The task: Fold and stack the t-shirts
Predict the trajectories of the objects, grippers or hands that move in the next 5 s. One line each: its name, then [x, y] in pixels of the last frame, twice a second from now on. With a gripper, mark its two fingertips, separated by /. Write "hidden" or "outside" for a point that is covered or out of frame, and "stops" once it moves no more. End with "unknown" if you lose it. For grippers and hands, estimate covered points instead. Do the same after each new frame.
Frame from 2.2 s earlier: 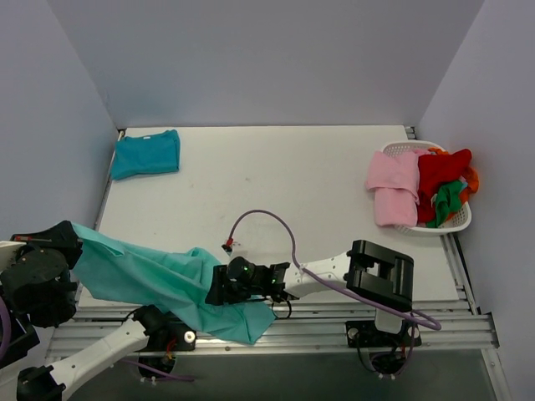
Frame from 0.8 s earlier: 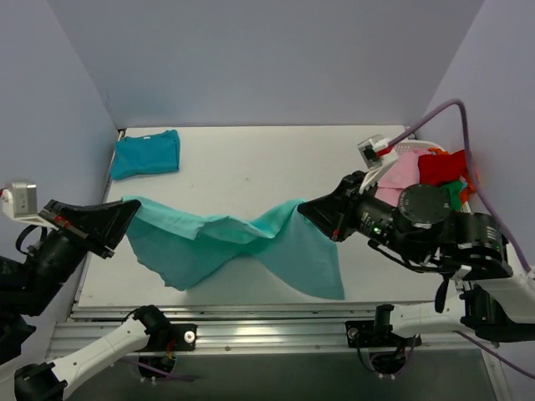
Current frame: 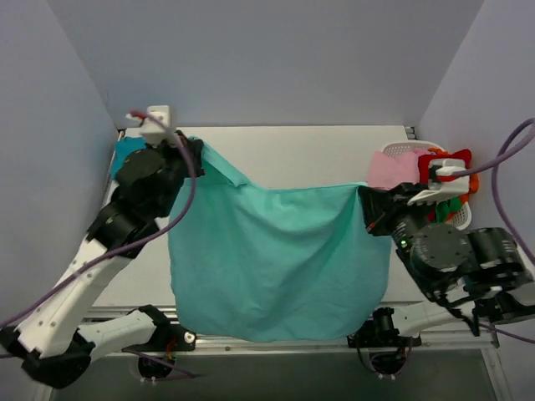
mint green t-shirt: [276, 252] [274, 209] [263, 202] [286, 182] [276, 215] [279, 228] [282, 220] stops
robot's left gripper: [199, 140]/[199, 140] [201, 135]/[201, 135] [195, 140]/[196, 140] [154, 151]/[154, 151] [147, 132]/[147, 132] [209, 138]/[209, 138] [204, 133]/[223, 126] [186, 121]/[209, 112] [228, 169]/[228, 169] stops
robot's right gripper: [354, 187]/[354, 187] [339, 111]/[339, 111] [334, 141]/[334, 141] [423, 113]/[423, 113] [372, 80]/[372, 80] [332, 147]/[332, 147] [316, 126]/[341, 132] [320, 119]/[345, 125] [319, 153]/[319, 153] [329, 155]/[329, 155] [344, 144]/[344, 144]

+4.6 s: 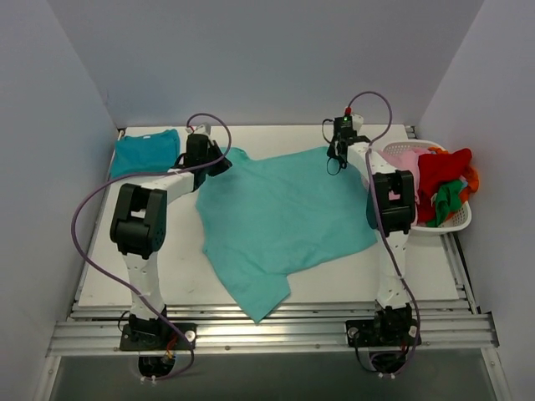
mint green t-shirt: [283, 219] [283, 219] [283, 219] [282, 217] [271, 204] [264, 197] [264, 196] stops
robot's left gripper: [231, 163]/[231, 163] [230, 167]/[230, 167] [226, 162]/[226, 162] [226, 163]/[226, 163] [220, 147]/[229, 142] [212, 136]/[229, 126] [211, 181]/[235, 171] [217, 276]/[242, 267] [221, 295]/[246, 285] [228, 284]/[230, 282] [212, 257]/[212, 257]
robot's right gripper: [334, 154]/[334, 154] [343, 144]/[343, 144] [337, 127]/[360, 139] [360, 108]/[386, 123] [363, 113]/[388, 128] [358, 119]/[383, 133] [360, 169]/[383, 186] [362, 200]/[384, 219] [359, 200]/[382, 219] [359, 199]/[383, 217] [341, 212]/[364, 227]

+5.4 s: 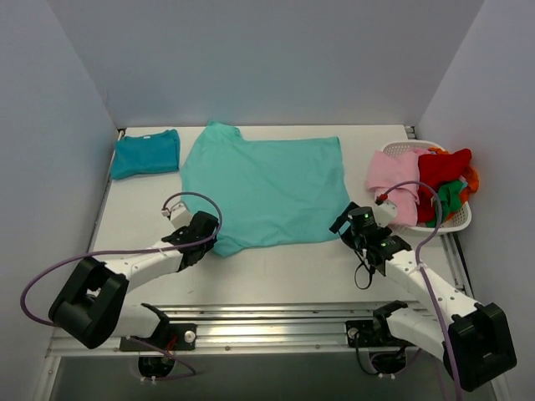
mint green t-shirt: [262, 190] [262, 190] [262, 190] [265, 190] [270, 192] [272, 188] [269, 183] [269, 178] [269, 174] stops
robot's left gripper: [206, 241]/[207, 241] [207, 234]/[207, 234] [209, 237]/[209, 237] [208, 236]/[208, 236] [200, 234]/[200, 234] [210, 206]/[210, 206] [208, 175]/[208, 175] [225, 169]/[225, 169] [215, 169]/[230, 160] [193, 161]/[210, 150] [194, 186]/[211, 174]
robot's right gripper: [335, 225]/[355, 241] [340, 233]/[350, 242] [346, 233]/[346, 233] [346, 233]/[346, 233] [357, 232]/[357, 232] [356, 216]/[356, 216] [345, 192]/[345, 192] [342, 192]/[342, 192] [336, 167]/[348, 181] [350, 164]/[364, 180] [343, 193]/[358, 208]

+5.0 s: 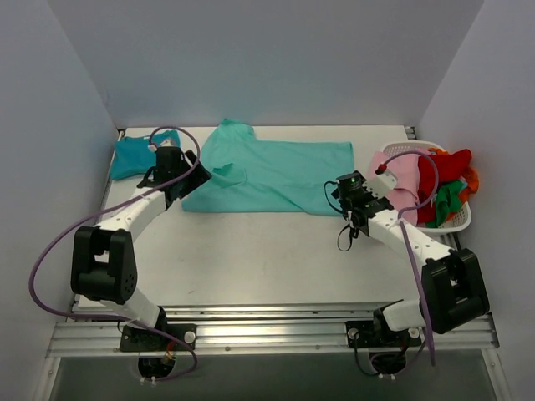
robot's left gripper: [194, 186]/[211, 174] [206, 197]/[223, 187] [207, 203]/[224, 194] [208, 202]/[224, 192] [208, 202]/[224, 193] [210, 198]/[225, 188] [205, 198]/[220, 188] [201, 198]/[216, 188] [197, 198]/[212, 187] [191, 192]/[206, 180] [198, 194]/[213, 184]
robot's right gripper: [343, 193]/[358, 208] [349, 192]/[356, 200] [342, 184]/[347, 189] [347, 184]/[352, 189] [349, 189]/[350, 190] [351, 186]/[351, 186] [362, 181]/[362, 181] [354, 166]/[354, 166] [344, 154]/[360, 171] [344, 151]/[361, 168] [341, 176]/[350, 185]

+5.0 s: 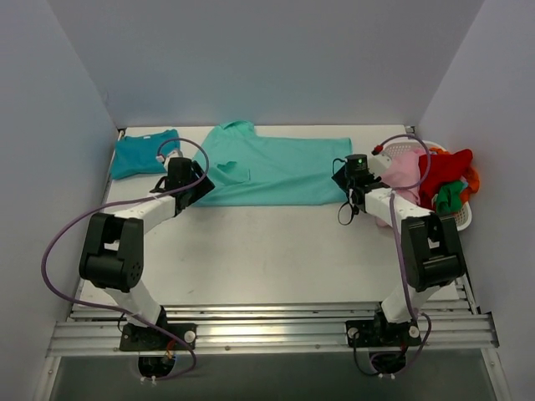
mint green t-shirt: [270, 169] [270, 169] [270, 169] [270, 169] [267, 186] [264, 206] [261, 226] [261, 231] stops
robot's left gripper: [198, 195]/[213, 185] [195, 216]/[208, 205] [195, 212]/[208, 200] [202, 201]/[202, 201] [197, 213]/[197, 213] [181, 236]/[186, 232] [173, 251]/[193, 234] [185, 227]/[207, 211] [185, 223]/[206, 208] [183, 222]/[204, 206] [180, 224]/[200, 209]
robot's right gripper: [340, 177]/[350, 186] [335, 201]/[351, 215] [335, 189]/[346, 201] [339, 193]/[339, 193] [337, 210]/[337, 210] [351, 215]/[368, 231] [354, 215]/[375, 235] [328, 211]/[349, 227] [329, 217]/[348, 233] [334, 234]/[339, 238] [336, 239]/[336, 239]

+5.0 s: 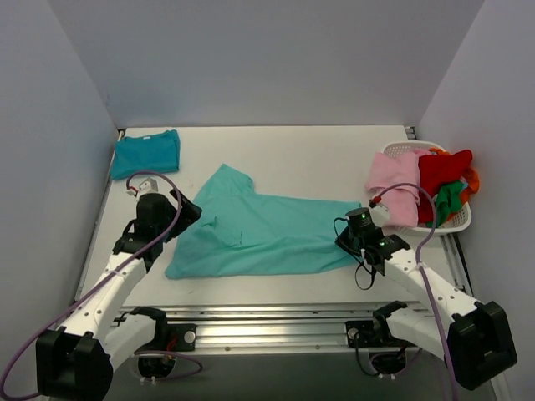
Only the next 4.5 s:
mint green t-shirt: [262, 232] [266, 236] stops
robot's left gripper: [180, 224]/[200, 209] [179, 224]/[199, 208] [180, 223]/[200, 207] [187, 218]/[206, 203] [208, 178]/[226, 165] [212, 171]/[230, 160] [224, 171]/[236, 164] [237, 173]/[237, 173] [221, 170]/[221, 170] [218, 170]/[218, 170]
robot's right gripper: [336, 239]/[336, 239] [342, 258]/[342, 258] [343, 269]/[356, 280] [338, 241]/[359, 258] [300, 195]/[320, 210] [322, 169]/[341, 185] [328, 168]/[347, 184] [330, 180]/[350, 196] [335, 189]/[355, 204] [336, 192]/[355, 207]

